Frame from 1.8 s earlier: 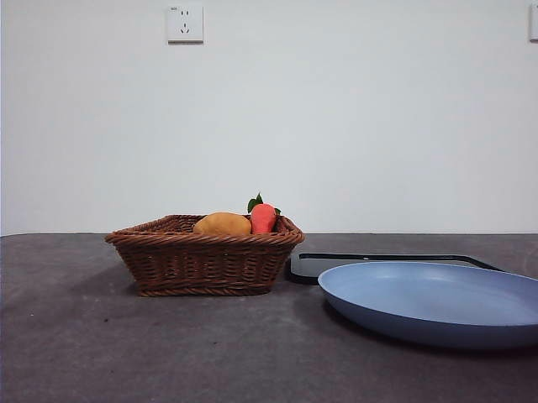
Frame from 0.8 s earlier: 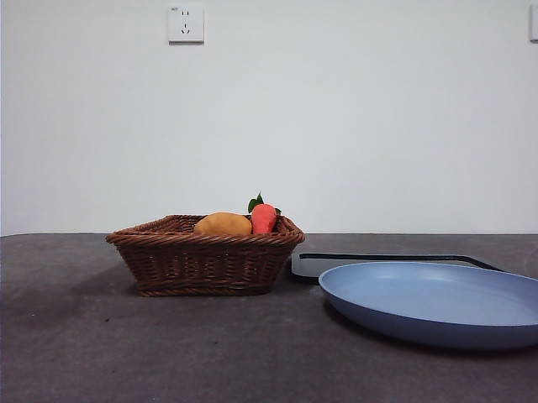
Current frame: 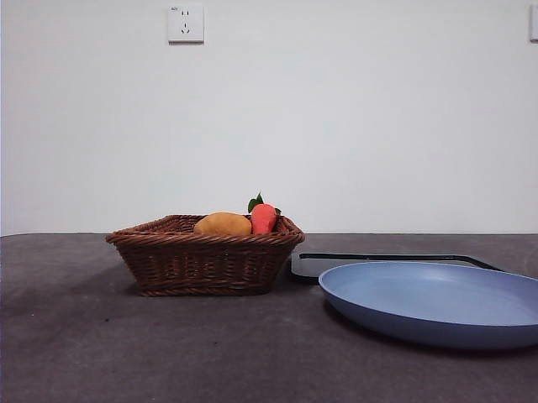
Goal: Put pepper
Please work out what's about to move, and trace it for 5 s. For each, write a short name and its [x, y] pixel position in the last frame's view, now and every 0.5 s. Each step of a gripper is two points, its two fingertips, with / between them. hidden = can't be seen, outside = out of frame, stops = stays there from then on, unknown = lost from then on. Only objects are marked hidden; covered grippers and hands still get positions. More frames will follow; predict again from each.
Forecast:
blue plate: [440, 304] [440, 304] [440, 304] [431, 302] [434, 141] [448, 68] [462, 20] [463, 21] [463, 30] [444, 86] [403, 182]
green pepper: hidden hidden hidden hidden hidden hidden hidden hidden hidden [222, 168] [307, 82]
left gripper: outside outside outside outside [62, 87]/[110, 49] [122, 163]/[171, 141] [190, 251]/[240, 247] [200, 267]/[240, 269] [204, 252]/[229, 256] [210, 170]/[240, 175] [287, 86]/[329, 89]
right gripper: outside [501, 213]/[536, 218] [508, 292]/[536, 297] [522, 290]/[536, 297] [532, 130]/[536, 138] outside outside outside outside outside [490, 181]/[502, 186]

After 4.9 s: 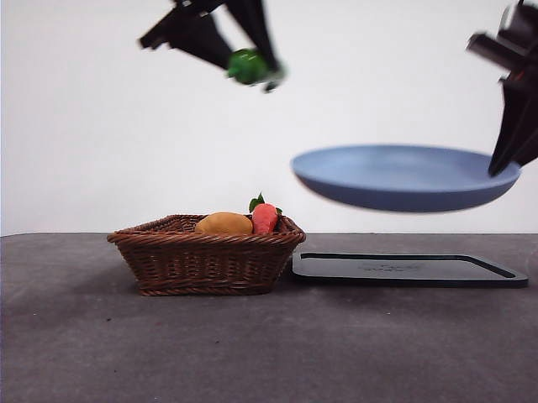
blue plate: [406, 178] [400, 189] [400, 190] [401, 190] [405, 184] [395, 236] [393, 255] stops
green pepper: [255, 68] [373, 123] [375, 167] [387, 174] [401, 176] [398, 234] [397, 253] stops
left gripper: [235, 71]/[276, 74] [353, 127]/[396, 133] [352, 163]/[392, 169] [350, 157]/[389, 152] outside outside outside outside outside outside outside
right gripper: [492, 175]/[504, 181] [488, 188]/[500, 193] [491, 187]/[503, 193] [495, 184]/[508, 193] [488, 181]/[499, 186] [465, 235]/[472, 241] [463, 238]/[474, 245] [463, 171]/[491, 182] outside outside outside

